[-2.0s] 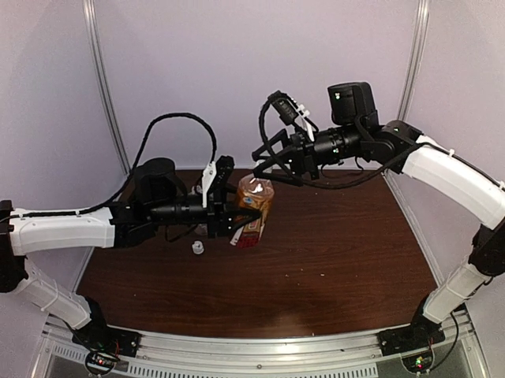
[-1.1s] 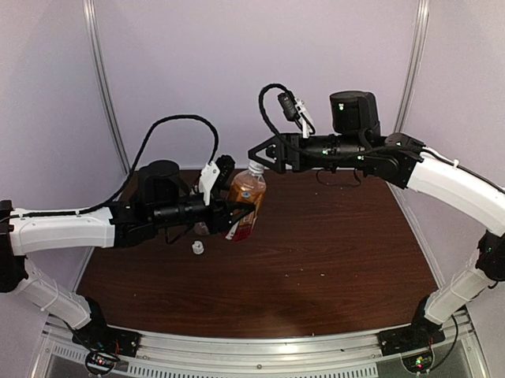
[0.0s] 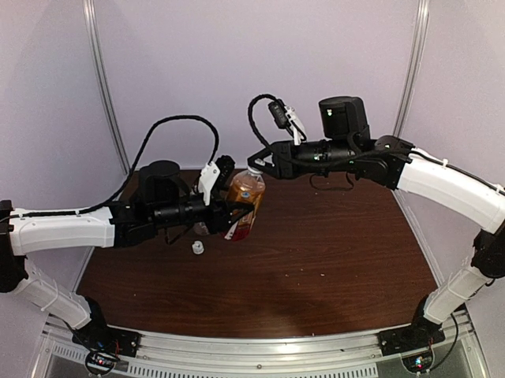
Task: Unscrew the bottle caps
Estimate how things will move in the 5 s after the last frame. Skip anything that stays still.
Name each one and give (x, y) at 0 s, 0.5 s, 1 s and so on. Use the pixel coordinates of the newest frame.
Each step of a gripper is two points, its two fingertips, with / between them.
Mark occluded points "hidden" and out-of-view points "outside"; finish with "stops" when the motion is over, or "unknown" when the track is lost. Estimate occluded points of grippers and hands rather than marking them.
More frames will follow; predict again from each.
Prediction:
orange-labeled tea bottle: (245, 202) (250, 208) (254, 213) (253, 210) (250, 204) (246, 202) (243, 201) (244, 201) (249, 205) stops
robot's left gripper: (243, 195)/(252, 207) (252, 198)/(258, 213) (259, 205)/(259, 221) (257, 200)/(260, 216) (250, 196)/(257, 209) (244, 191)/(252, 204) (242, 192)/(251, 204) (242, 193)/(251, 205) (249, 195)/(256, 209) (252, 197)/(257, 212) (249, 194)/(256, 207)
robot's right gripper: (250, 162)/(256, 160) (255, 168)/(256, 162) (259, 180)/(253, 168) (260, 172)/(260, 151) (251, 144)/(272, 139) (244, 156)/(262, 154) (246, 162)/(256, 160) (249, 164)/(255, 161) (254, 170)/(255, 163) (256, 172)/(256, 162) (257, 159)/(266, 146)

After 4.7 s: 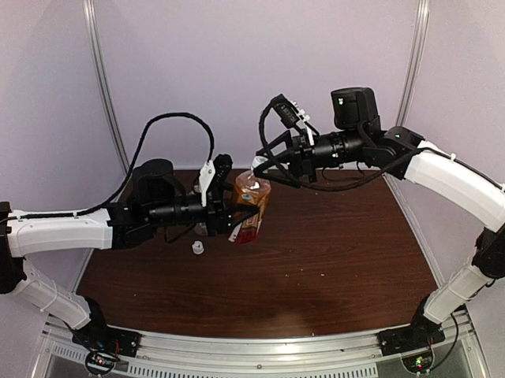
orange-labeled tea bottle: (250, 204) (248, 202) (247, 202) (246, 202) (249, 208) (252, 215) (250, 209) (247, 203) (244, 201) stops
robot's left gripper: (250, 195)/(257, 209) (247, 193)/(255, 207) (245, 193)/(254, 207) (245, 194)/(253, 207) (247, 196)/(254, 209) (255, 205)/(258, 221) (253, 199)/(257, 215) (247, 195)/(254, 209) (243, 193)/(251, 206) stops
robot's right gripper: (256, 172)/(258, 156) (255, 150)/(271, 144) (246, 158)/(260, 155) (249, 159)/(256, 157) (249, 164)/(254, 159) (257, 174)/(255, 166) (257, 182)/(255, 162) (252, 152)/(266, 142) (244, 151)/(264, 148) (242, 156)/(258, 154) (245, 159)/(254, 158)

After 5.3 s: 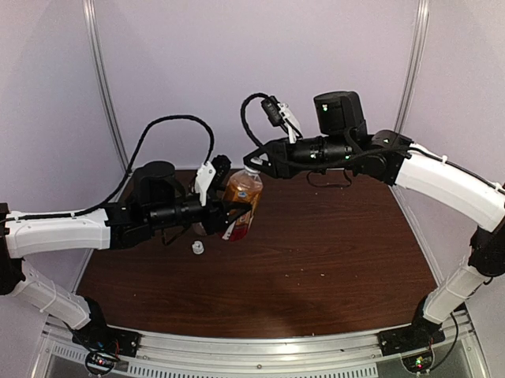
orange-labeled tea bottle: (241, 202) (245, 209) (250, 217) (253, 221) (253, 210) (249, 204) (247, 202) (249, 208) (253, 221) (253, 225) (253, 218)
white bottle cap: (254, 163) (258, 167) (261, 172) (264, 174) (264, 166) (260, 163) (258, 162) (260, 165) (265, 174) (266, 178) (265, 171)
robot's left gripper: (241, 194)/(250, 207) (258, 206)/(257, 223) (262, 218)/(258, 234) (261, 214)/(258, 230) (257, 202)/(260, 216) (249, 195)/(256, 207) (246, 194)/(254, 207) (250, 195)/(255, 209) (262, 215)/(257, 231) (262, 217)/(256, 233) (261, 212)/(257, 227)
robot's right gripper: (246, 161)/(252, 159) (256, 174)/(254, 165) (262, 185)/(257, 176) (262, 190)/(256, 171) (259, 154)/(269, 142) (247, 156)/(266, 152) (250, 158)/(258, 157) (252, 163)/(256, 158) (265, 182)/(260, 173) (264, 183)/(259, 173) (266, 186)/(260, 167)

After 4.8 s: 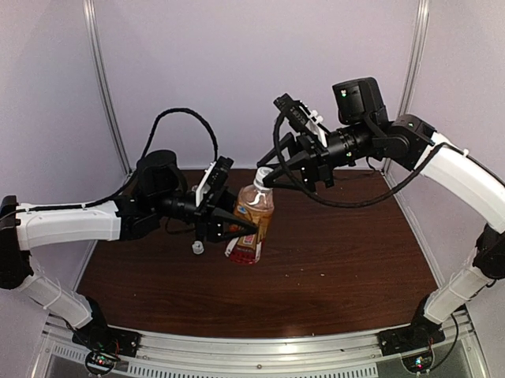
orange-labeled tea bottle: (252, 221) (254, 212) (251, 205) (249, 202) (247, 201) (248, 205) (248, 209) (241, 198) (218, 171) (218, 172) (219, 175)
white bottle cap: (264, 173) (266, 168) (263, 164) (262, 161) (262, 160) (263, 160) (268, 156) (286, 168) (292, 226) (277, 250) (276, 252)
robot's left gripper: (261, 214)/(255, 230) (259, 204)/(259, 219) (253, 196)/(258, 209) (249, 192)/(255, 204) (248, 192)/(254, 205) (249, 192)/(254, 205) (256, 202)/(252, 218) (246, 188)/(247, 204) (217, 163)/(227, 173) (216, 164)/(227, 174) (216, 167)/(227, 177)
robot's right gripper: (265, 182)/(259, 167) (267, 167)/(268, 146) (249, 149)/(272, 143) (251, 156)/(267, 153) (253, 158)/(261, 157) (255, 159)/(259, 155) (265, 165)/(261, 156) (287, 165)/(288, 158) (286, 234)/(291, 230) (272, 252)/(277, 248) (269, 254)/(278, 248)

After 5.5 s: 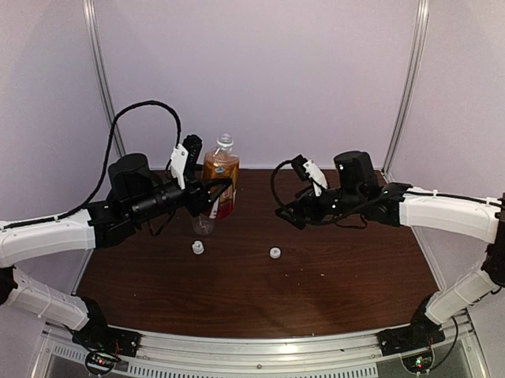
orange-labeled tea bottle: (220, 179) (239, 193) (246, 200) (248, 203) (271, 192) (274, 206) (272, 209) stops
robot's left gripper: (219, 171)/(230, 181) (241, 184)/(247, 197) (249, 194)/(254, 207) (251, 196)/(255, 210) (236, 179)/(252, 205) (206, 161)/(232, 180) (204, 162)/(231, 181) (203, 161)/(230, 180) (193, 156)/(222, 174) (176, 151)/(208, 165) (142, 146)/(174, 156)
robot's right gripper: (276, 213)/(294, 198) (271, 157)/(283, 138) (249, 179)/(257, 164) (251, 173)/(255, 167) (277, 163)/(283, 158) (271, 189)/(277, 185) (269, 187)/(275, 182) (268, 192)/(275, 186) (264, 198)/(284, 181) (305, 171)/(332, 161) (351, 166)/(381, 160)

